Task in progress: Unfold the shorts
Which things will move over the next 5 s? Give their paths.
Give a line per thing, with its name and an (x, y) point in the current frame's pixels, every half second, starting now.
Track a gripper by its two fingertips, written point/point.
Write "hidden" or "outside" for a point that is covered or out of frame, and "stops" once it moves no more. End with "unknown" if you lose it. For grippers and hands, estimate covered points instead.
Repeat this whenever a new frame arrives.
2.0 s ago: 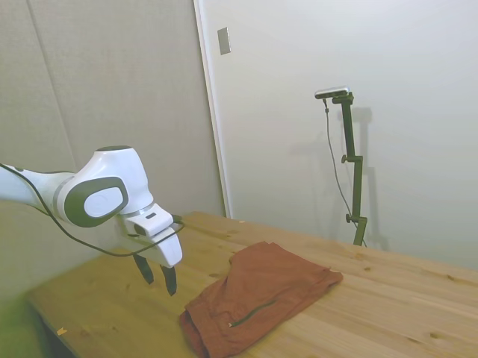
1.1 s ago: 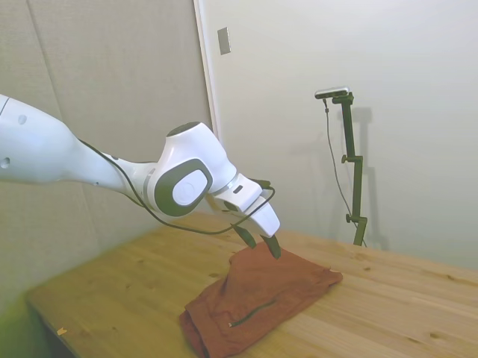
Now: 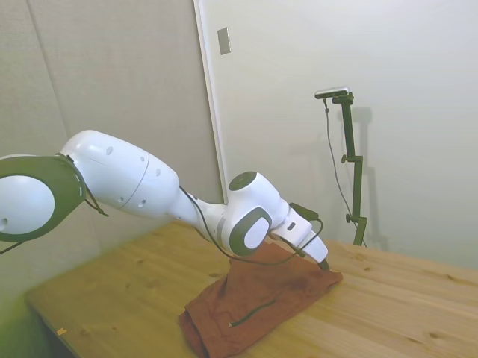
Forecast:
rust-orange shorts: (257, 295) (257, 295) (257, 295) (257, 295) (257, 295) (257, 292) (256, 288) (256, 284) stops
gripper: (326, 267)/(306, 255) (329, 274)/(309, 261) (328, 274)/(311, 264) (324, 275)/(314, 269) (321, 273)/(320, 273) (301, 241)/(301, 241) (250, 208)/(250, 208) (229, 206)/(229, 206) (226, 201)/(226, 201) (217, 208)/(217, 208) (218, 203)/(216, 203)

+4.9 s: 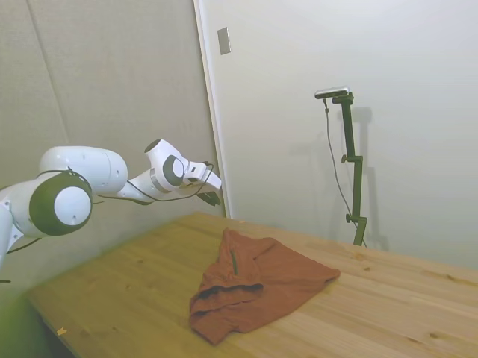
gripper: (219, 203)/(216, 204) (222, 210)/(213, 210) (236, 227)/(217, 228) (261, 256)/(235, 252) (278, 281)/(250, 273) (280, 286)/(252, 279) (271, 285)/(245, 278) (270, 289)/(243, 282) (265, 288)/(249, 284) (259, 283)/(253, 282) (199, 254)/(199, 254)

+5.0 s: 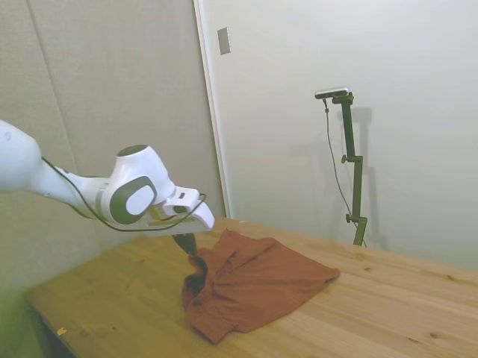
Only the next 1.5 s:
rust-orange shorts: (252, 283) (240, 282) (232, 284) (230, 284)
gripper: (199, 254)/(199, 254) (157, 257)/(157, 257) (140, 280)/(140, 280) (141, 282)/(137, 284)

